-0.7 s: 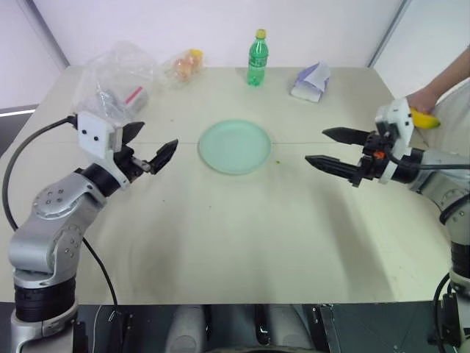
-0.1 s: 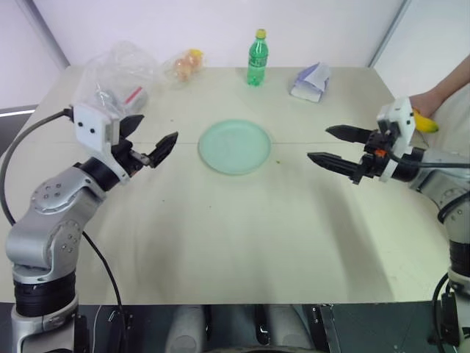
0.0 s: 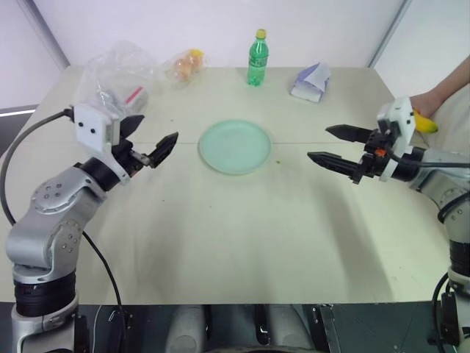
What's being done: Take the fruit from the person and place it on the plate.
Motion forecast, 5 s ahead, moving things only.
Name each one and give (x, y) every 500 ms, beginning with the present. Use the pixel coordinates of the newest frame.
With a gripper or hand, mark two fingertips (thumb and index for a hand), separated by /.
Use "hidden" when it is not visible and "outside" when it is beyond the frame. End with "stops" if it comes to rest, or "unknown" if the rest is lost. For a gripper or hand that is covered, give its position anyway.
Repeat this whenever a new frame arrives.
yellow banana: (418, 121) (334, 86) (251, 51) (217, 43) (219, 45) (220, 46) (221, 46) (233, 84) (247, 131) (240, 143) (225, 142)
left gripper: (144, 115)/(178, 132) (147, 115)/(181, 131) (151, 114)/(184, 130) (157, 87)/(184, 88) (178, 55)/(192, 40) (194, 53)/(207, 41) (211, 51)/(222, 42) (224, 89)/(232, 83) (239, 137)/(245, 131) (236, 149)/(243, 142) (227, 146)/(235, 136)
right gripper: (325, 129)/(307, 154) (327, 128)/(308, 152) (328, 126)/(309, 151) (321, 111)/(300, 138) (308, 93)/(287, 121) (309, 97)/(287, 125) (309, 101)/(286, 129) (311, 104)/(288, 131) (313, 107)/(289, 134) stops
person's hand: (402, 111)/(408, 119) (325, 70)/(336, 80) (248, 28)/(264, 41) (215, 16)/(235, 28) (214, 17)/(236, 27) (213, 17)/(235, 27) (212, 18)/(234, 26) (285, 65)/(301, 73) (377, 124)/(384, 130) (395, 136)/(401, 142) (395, 137)/(401, 143)

